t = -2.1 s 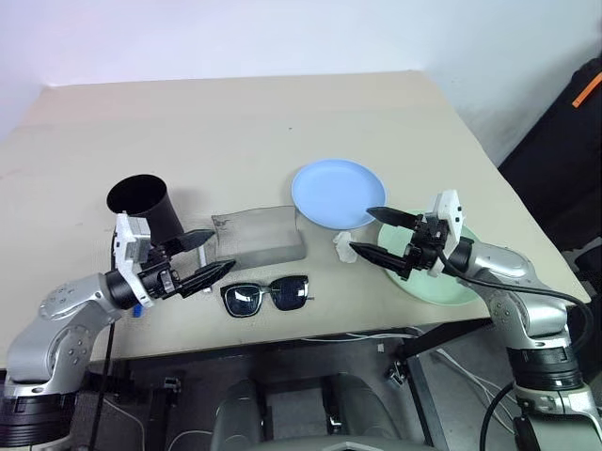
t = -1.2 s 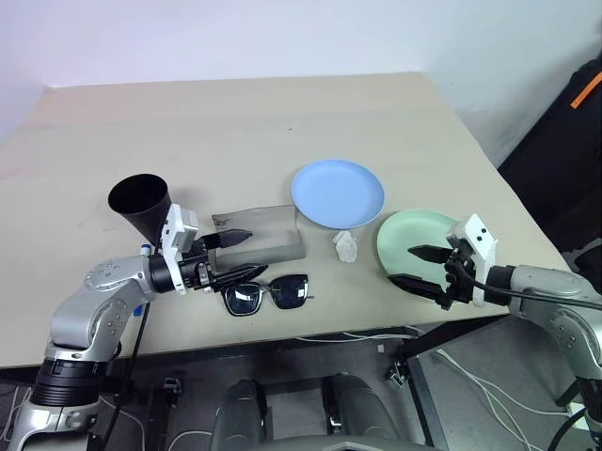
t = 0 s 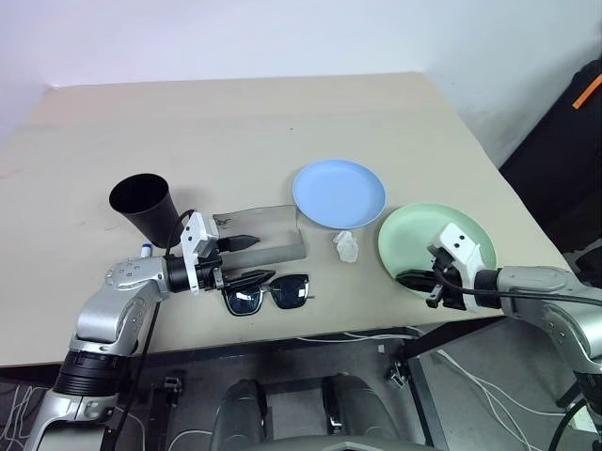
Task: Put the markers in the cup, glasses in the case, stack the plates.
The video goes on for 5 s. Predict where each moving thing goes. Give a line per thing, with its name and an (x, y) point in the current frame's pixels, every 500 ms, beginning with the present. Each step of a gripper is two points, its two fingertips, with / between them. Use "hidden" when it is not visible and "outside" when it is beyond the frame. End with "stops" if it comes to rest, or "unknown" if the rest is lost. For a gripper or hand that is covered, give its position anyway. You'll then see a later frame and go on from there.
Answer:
green plate: (437, 251) (438, 256) (426, 242) (436, 226) (394, 195) (339, 182) (339, 190) stops
crumpled white tissue: (346, 246) (346, 246) (346, 246) (346, 246) (346, 246) (346, 246) (348, 246) (351, 245) (354, 233) (350, 198) (346, 192)
left gripper: (261, 240)/(277, 272) (259, 241)/(275, 272) (256, 239)/(273, 272) (254, 241)/(270, 273) (252, 238)/(269, 270) (249, 234)/(267, 266) (247, 234)/(266, 265) (246, 233)/(264, 264) (244, 233)/(262, 264) (228, 239)/(249, 269) (205, 255)/(229, 284)
right gripper: (399, 273)/(395, 278) (400, 266)/(387, 286) (398, 269)/(395, 274) (420, 241)/(417, 247) (380, 221)/(377, 226) (327, 211)/(325, 217) (342, 217)/(332, 237) (359, 232)/(341, 261) (358, 225)/(344, 240) (351, 194)/(347, 200) (332, 190)/(328, 197)

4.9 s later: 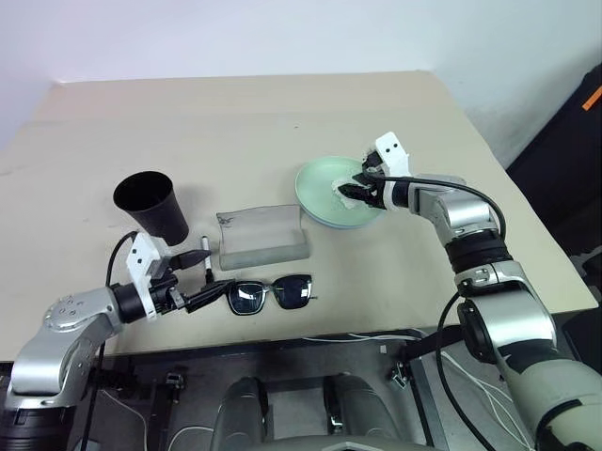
green plate: (342, 191) (338, 190) (333, 188) stops
black sunglasses: (270, 294) (267, 295) (262, 297) (260, 297) (259, 299) (252, 279) (233, 221) (239, 227) (249, 244) stops
grey glasses case: (262, 237) (260, 238) (255, 238) stops
black-capped marker: (209, 263) (206, 264) (201, 266) (198, 267) stops
left gripper: (212, 252)/(235, 281) (180, 270)/(206, 297) (168, 266)/(196, 297) (167, 267)/(196, 299) (170, 267)/(201, 299) (171, 270)/(202, 301) (165, 274)/(196, 304) (156, 279)/(189, 307) stops
right gripper: (340, 186)/(338, 190) (298, 205)/(290, 228) (263, 253)/(264, 285) (254, 278)/(260, 312) (256, 288)/(261, 315) (248, 270)/(249, 282) (232, 210)/(230, 223) (235, 224)/(233, 233) (244, 240)/(241, 249) (242, 238)/(244, 260) (226, 185)/(217, 208)

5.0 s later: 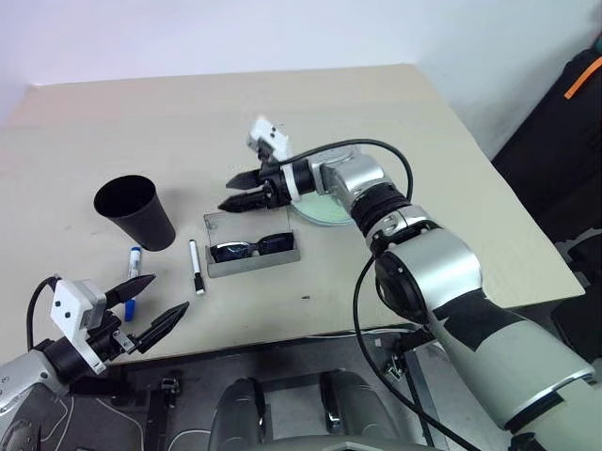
grey glasses case: (251, 241) (251, 241) (251, 242) (252, 247) (252, 252) stops
blue-capped marker: (132, 285) (132, 285) (132, 285) (132, 285) (132, 285) (132, 284) (132, 283) (130, 283) (96, 246) (53, 163) (93, 136)
left gripper: (156, 275)/(189, 303) (154, 271)/(189, 297) (153, 271)/(188, 297) (145, 270)/(181, 293) (137, 269)/(175, 290) (108, 275)/(152, 285) (90, 269)/(138, 266) (101, 277)/(141, 275) (90, 244)/(102, 242) (49, 164)/(61, 163) (88, 131)/(102, 132)
right gripper: (226, 185)/(217, 208) (238, 177)/(235, 182) (262, 191)/(261, 197) (254, 208)/(253, 214) (246, 226)/(245, 230) (243, 229)/(242, 234) (244, 214)/(244, 219) (250, 211)/(250, 217) (258, 214)/(258, 219) (266, 216)/(266, 221) (269, 214)/(269, 219)

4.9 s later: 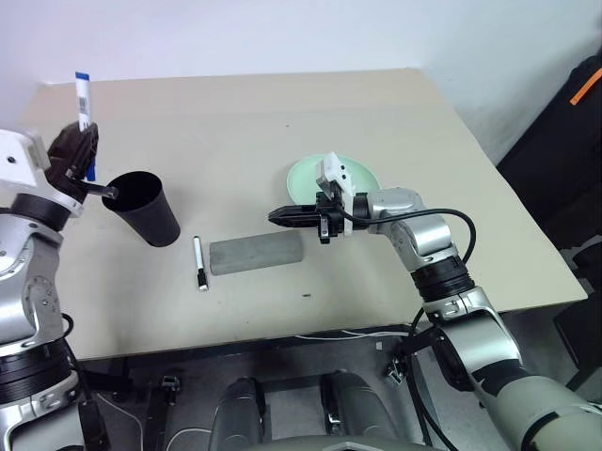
grey glasses case: (256, 253) (256, 253) (256, 253) (256, 253) (256, 253) (256, 253) (261, 251) (274, 251) (280, 251) stops
blue-capped marker: (87, 127) (119, 172) (133, 189) (146, 206) stops
black-capped marker: (200, 263) (200, 263) (200, 263) (200, 263) (200, 263) (200, 263) (214, 260) (216, 260) (209, 261) (211, 252) (154, 149)
left gripper: (82, 122)/(95, 123) (115, 168)/(128, 170) (120, 175)/(150, 187) (125, 182)/(173, 205) (146, 227)/(193, 235) (150, 255)/(195, 256) (166, 257)/(209, 255) (183, 257)/(224, 254) (198, 261)/(218, 258) (204, 254)/(216, 253) (149, 155)/(161, 155)
right gripper: (268, 214)/(268, 220) (273, 212)/(273, 218) (277, 203)/(276, 211) (281, 195)/(279, 204) (280, 180)/(274, 213) (288, 177)/(279, 213) (292, 175)/(282, 212) stops

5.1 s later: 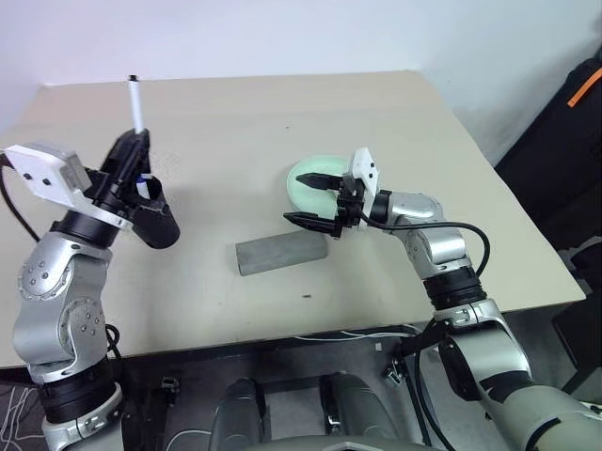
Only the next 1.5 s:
black-capped marker: (139, 124) (107, 148) (143, 209) hidden
left gripper: (134, 131)/(147, 131) (96, 140)/(112, 139) (110, 153)/(148, 158) (125, 147)/(173, 163)
right gripper: (295, 178)/(283, 215) (295, 178)/(283, 216) (300, 175)/(287, 213) (306, 163)/(292, 199)

